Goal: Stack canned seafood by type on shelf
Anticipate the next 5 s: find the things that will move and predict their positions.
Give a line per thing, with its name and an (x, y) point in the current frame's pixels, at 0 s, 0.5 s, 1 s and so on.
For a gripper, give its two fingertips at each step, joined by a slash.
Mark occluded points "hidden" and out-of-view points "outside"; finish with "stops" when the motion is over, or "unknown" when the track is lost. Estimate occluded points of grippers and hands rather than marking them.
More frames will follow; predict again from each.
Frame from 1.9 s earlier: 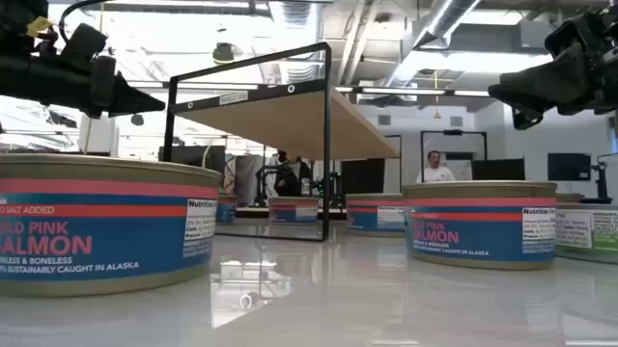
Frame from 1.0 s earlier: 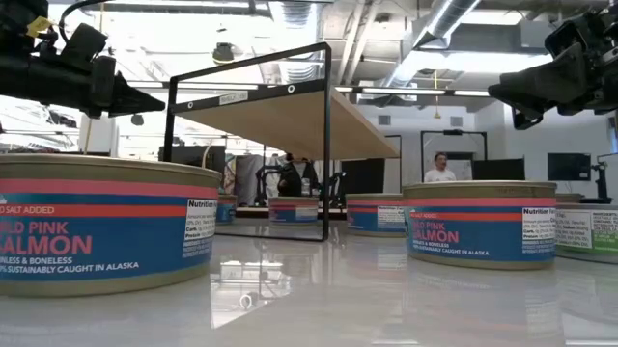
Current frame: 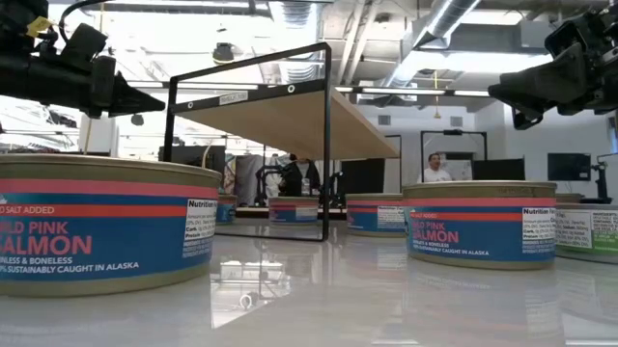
blue and pink salmon can: (548, 211) (548, 211) (548, 211) (548, 211) (548, 211) (539, 207) (523, 201) (507, 195) (480, 197) stops
robot's left gripper: (164, 106)/(164, 106) (164, 106)/(164, 106) (167, 101)/(167, 101) (165, 80)/(165, 80) (138, 46)/(137, 45) (143, 34)/(133, 23) outside (166, 7)/outside (175, 17)/(170, 10) (182, 23)/(176, 12) (181, 24)/(175, 14)
robot's right gripper: (499, 86)/(488, 95) (499, 86)/(488, 95) (499, 78)/(488, 90) (501, 96)/(494, 108) (508, 138)/(504, 147) (511, 172)/(506, 182) (517, 204)/(516, 208) (520, 220)/(520, 220) (495, 165)/(497, 166) (482, 153)/(493, 160) (472, 188)/(493, 182)

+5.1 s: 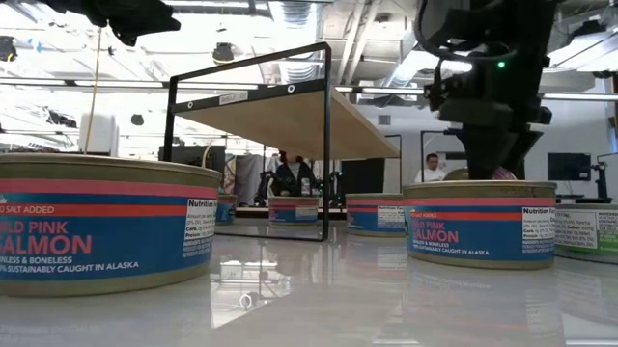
blue and pink salmon can: (481, 197) (474, 196) (456, 199) (456, 199) (456, 199) (456, 199) (456, 198) (456, 194) (447, 166) (425, 103) (362, 86)
robot's left gripper: (180, 27)/(173, 16) (178, 27)/(169, 16) (176, 26)/(166, 13) (175, 29)/(165, 19) (175, 35)/(166, 29) (175, 35)/(166, 28) (172, 40)/(162, 33) (172, 42)/(161, 35) (172, 42)/(161, 35) (174, 37)/(164, 29) (183, 16)/(175, 8)
robot's right gripper: (475, 193)/(495, 185) (497, 190)/(499, 182) (516, 144)/(515, 142) (494, 145)/(472, 130) (482, 165)/(441, 155) (485, 176)/(435, 171) (484, 181)/(435, 180) (479, 196)/(442, 194) (474, 183)/(448, 180) (426, 100)/(414, 98) (349, 81)/(358, 96)

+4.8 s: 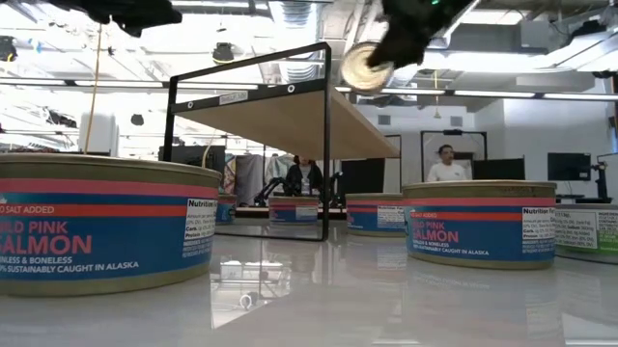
blue and pink salmon can: (367, 67) (355, 113) (355, 121) stops
robot's right gripper: (366, 64)/(371, 74) (341, 108)/(352, 127) (354, 98)/(369, 120) (397, 82)/(398, 95) (485, 135)/(468, 145) outside/(603, 175) outside outside outside (577, 213)/(573, 212) (550, 143)/(543, 145)

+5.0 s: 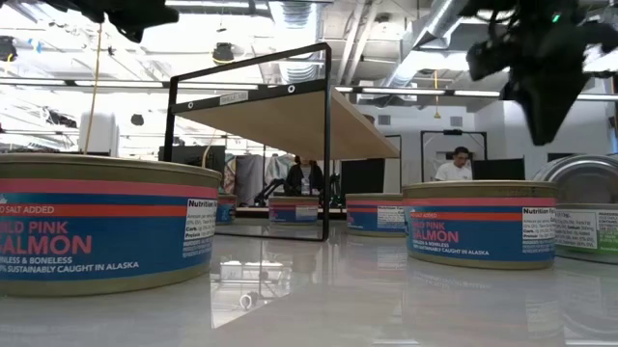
silver can with green label: (583, 197) (589, 197) (528, 144) (467, 91) (388, 77) (315, 86) (317, 88) (320, 97) stops
silver can with green label: (601, 232) (601, 232) (601, 232) (601, 232) (601, 232) (601, 232) (601, 232) (601, 232) (601, 232) (602, 218) (586, 196)
robot's left gripper: (177, 19)/(166, 7) (182, 14)/(173, 3) (180, 12)/(169, 1) (181, 11)/outside outside (189, 1)/outside (187, 1)/outside (182, 4)/outside stops
robot's right gripper: (550, 143)/(543, 145) outside/(581, 155) outside/(589, 192) (528, 131)/(513, 125) (357, 56)/(355, 42) (317, 94)/(315, 70) (332, 64)/(328, 48) (508, 94)/(489, 117) (611, 194)/(580, 208) (614, 228)/(609, 230) (588, 218)/(587, 218)

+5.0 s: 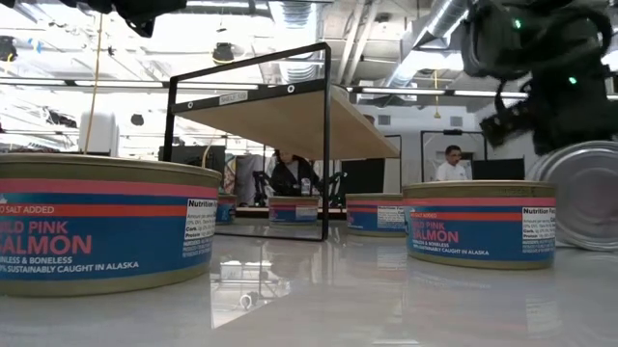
silver can with green label: (586, 196) (566, 196) (558, 195) (547, 196) (497, 143) (446, 90) (367, 40) (323, 51) (311, 62) (318, 64) (320, 67)
robot's left gripper: (183, 3)/outside (188, 14)/(180, 2) (192, 9)/outside (191, 7)/outside (191, 6)/outside (189, 10)/outside (186, 6)/outside outside outside outside outside
robot's right gripper: (588, 218)/(587, 218) (584, 126)/(567, 137) (579, 153)/(540, 160) (567, 186)/(540, 185) (551, 186)/(537, 182) (480, 101)/(473, 93) (379, 43)/(377, 28) (335, 66)/(331, 50) (331, 77)/(328, 61) (333, 82)/(328, 53) (340, 79)/(330, 55)

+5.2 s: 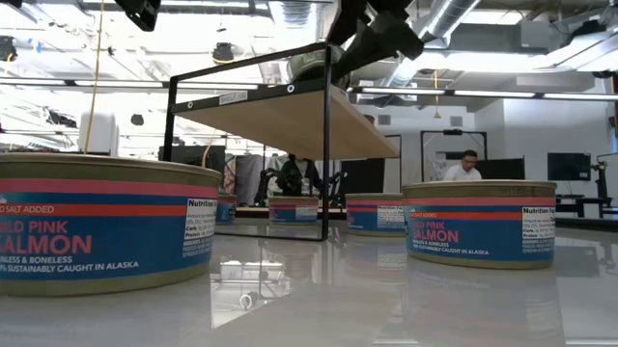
blue and pink salmon can: (480, 225) (480, 225) (480, 225) (480, 225) (480, 225) (481, 225) (485, 211) (459, 197) (462, 197) (475, 197) (471, 196)
robot's right gripper: (334, 75)/(326, 52) (344, 83)/(331, 61) (364, 40)/(358, 33) (449, 90)/(451, 124) (484, 155)/(494, 187) (485, 196)/(490, 210) (516, 226)/(517, 226) (487, 132)/(488, 134) (477, 104)/(469, 125) (495, 192)/(485, 184) (495, 176)/(488, 165)

